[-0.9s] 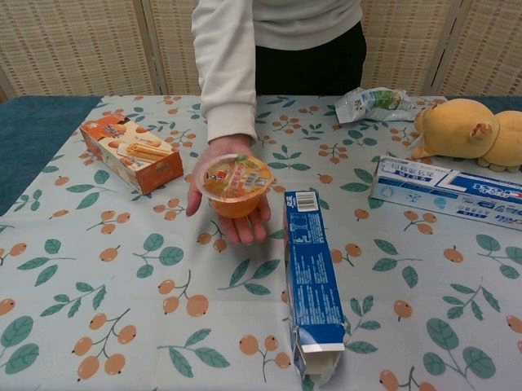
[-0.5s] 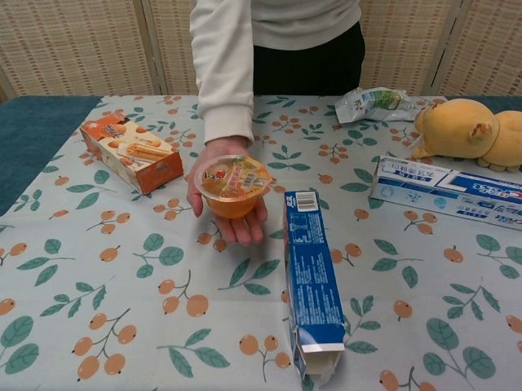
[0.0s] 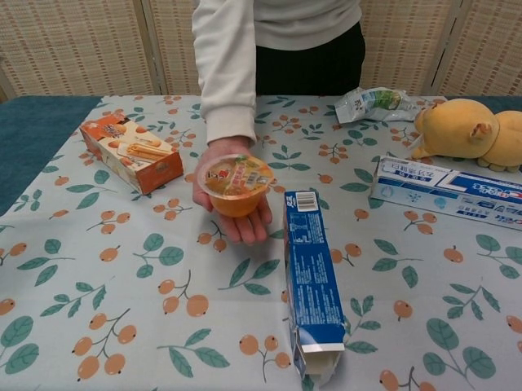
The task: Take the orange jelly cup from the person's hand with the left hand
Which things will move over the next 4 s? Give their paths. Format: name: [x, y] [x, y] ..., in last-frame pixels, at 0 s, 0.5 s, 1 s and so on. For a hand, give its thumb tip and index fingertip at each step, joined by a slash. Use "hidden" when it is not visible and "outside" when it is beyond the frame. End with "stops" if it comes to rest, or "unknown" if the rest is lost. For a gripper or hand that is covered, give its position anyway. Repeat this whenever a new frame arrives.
orange jelly cup: [235, 185] [235, 186] [232, 186] [234, 186] [230, 178] [180, 173] [107, 190] [90, 210] [95, 215]
left robot hand: outside [99, 188]/[168, 108] [182, 205]/[256, 139] [221, 217]/[295, 161] [222, 209]/[276, 165] [175, 202]/[219, 165] [102, 219]/[148, 181] [79, 235]/[136, 183] [26, 207]/[86, 136]

